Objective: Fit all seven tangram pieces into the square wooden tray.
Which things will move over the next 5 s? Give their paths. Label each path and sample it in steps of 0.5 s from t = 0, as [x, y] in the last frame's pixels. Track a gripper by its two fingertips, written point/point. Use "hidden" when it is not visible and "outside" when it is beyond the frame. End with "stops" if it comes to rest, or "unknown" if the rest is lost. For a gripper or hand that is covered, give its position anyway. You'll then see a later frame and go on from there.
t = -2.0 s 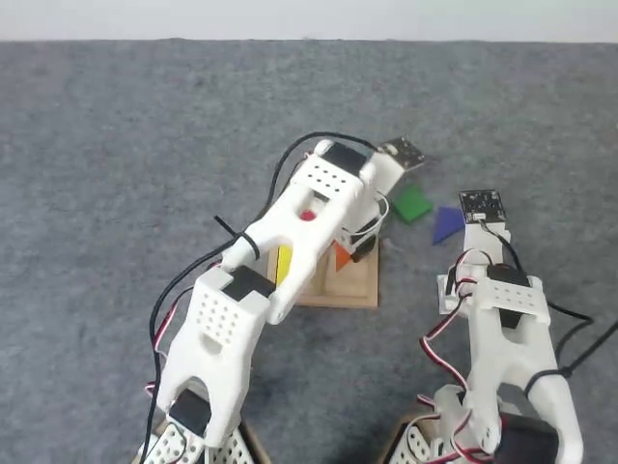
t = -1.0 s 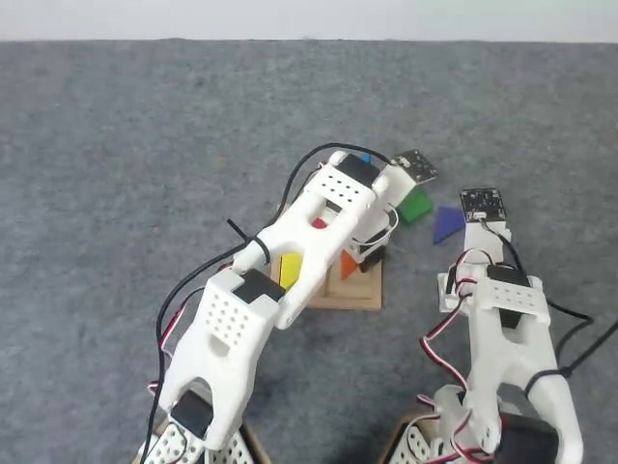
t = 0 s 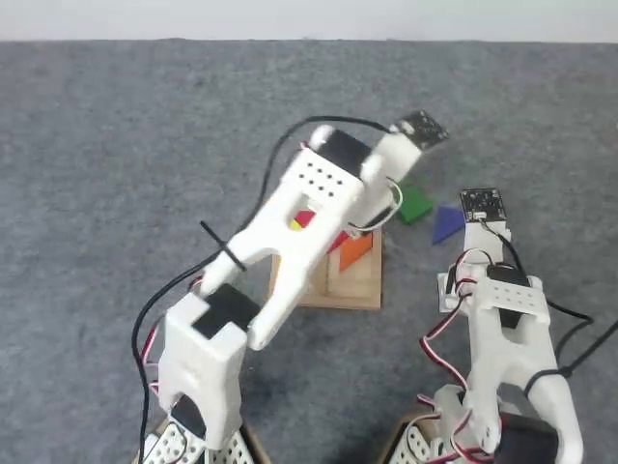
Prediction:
orange parallelogram: [356, 245] [356, 245] [356, 245] [356, 246] [352, 251] [350, 254] [347, 253] [347, 251] [347, 253] [355, 256] [356, 266]
left gripper: [351, 217]/[359, 221] [343, 221]/[351, 226] [350, 238]/[358, 243] [351, 247]/[359, 252] [339, 248]/[347, 252] [345, 249]/[353, 254] [350, 233]/[358, 237] [339, 238]/[347, 243] [342, 246]/[350, 251] [350, 249]/[358, 254] [356, 234]/[364, 239]

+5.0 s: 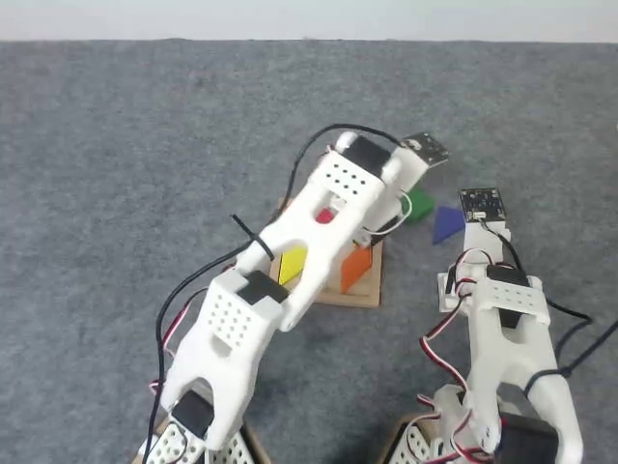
orange parallelogram: [356, 267] [356, 267] [354, 255] [356, 246] stops
left gripper: [356, 233]/[364, 238] [348, 258]/[355, 263] [346, 248]/[353, 253] [350, 230]/[358, 235] [349, 235]/[357, 240] [346, 238]/[353, 242] [326, 212]/[334, 216] [306, 187]/[315, 190] [250, 209]/[258, 211] [210, 242]/[217, 244] [223, 245]/[231, 247]
right gripper: [462, 281]/[469, 281] [462, 281]/[469, 281] [462, 281]/[469, 281] [462, 281]/[469, 281] [462, 281]/[469, 281] [462, 281]/[469, 281] [462, 281]/[469, 281] [462, 281]/[469, 281] [413, 260]/[421, 257] [362, 243]/[366, 236] [357, 248]/[359, 239]

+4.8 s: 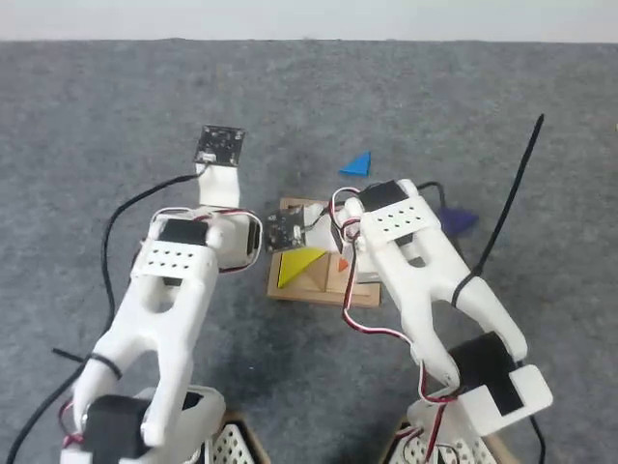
orange parallelogram: [356, 246] [356, 247] [356, 249] [353, 254] [350, 262] [348, 268] stops
right gripper: [356, 248]/[358, 240] [357, 247]/[359, 239] [358, 246]/[360, 237] [360, 238]/[363, 230] [364, 226]/[367, 217] [365, 216]/[369, 207] [360, 216]/[367, 211] [362, 237]/[369, 233] [358, 249]/[366, 246] [351, 249]/[358, 246] [343, 249]/[351, 246]

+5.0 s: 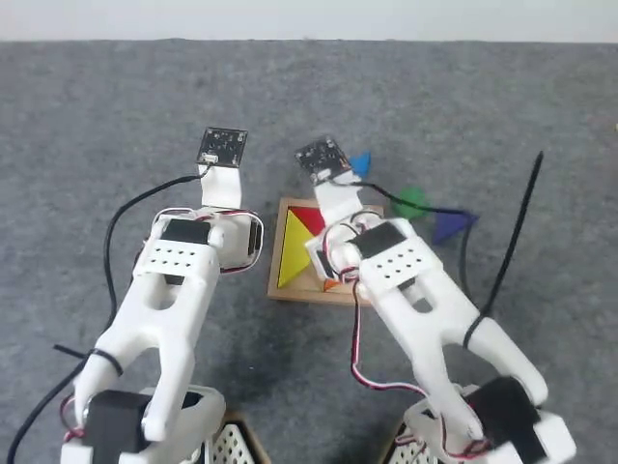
orange parallelogram: [347, 267] [356, 264] [361, 261] [360, 255] [358, 245] [362, 243] hidden [361, 241] [361, 240] hidden [365, 236]
right gripper: [343, 249]/[351, 246] [355, 249]/[363, 246] [364, 249]/[372, 246] [367, 248]/[374, 245] [368, 242]/[376, 239] [380, 220]/[388, 218] [359, 252]/[367, 248] [341, 271]/[349, 266] [332, 274]/[339, 269] [342, 258]/[349, 254] [343, 252]/[351, 248]

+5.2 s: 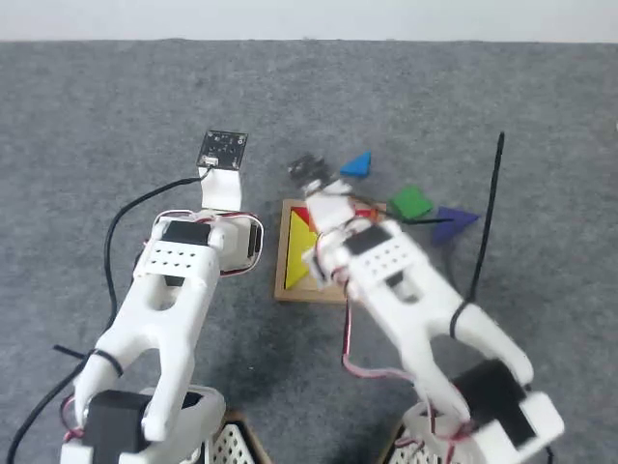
right gripper: [338, 255]/[346, 251] [338, 255]/[345, 251] [337, 254]/[345, 251] [341, 249]/[349, 245] [348, 240]/[356, 236] [355, 232]/[362, 228] [379, 222]/[387, 219] [443, 212]/[453, 211] [425, 209]/[440, 207] [366, 174]/[387, 171] [343, 169]/[369, 173]

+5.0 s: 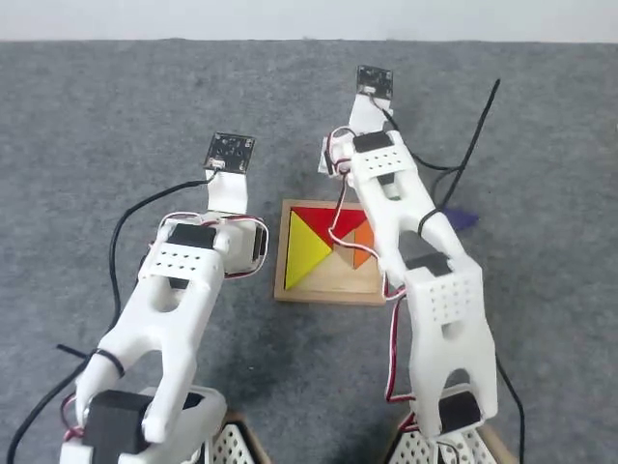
right gripper: [343, 169]/[369, 173] [348, 169]/[366, 172] [344, 173]/[359, 173] [340, 176]/[352, 175] [335, 179]/[352, 176] [330, 182]/[354, 178] [329, 183]/[352, 179] [333, 184]/[352, 180] [335, 184]/[352, 180] [334, 183]/[351, 179] [331, 178]/[347, 174]

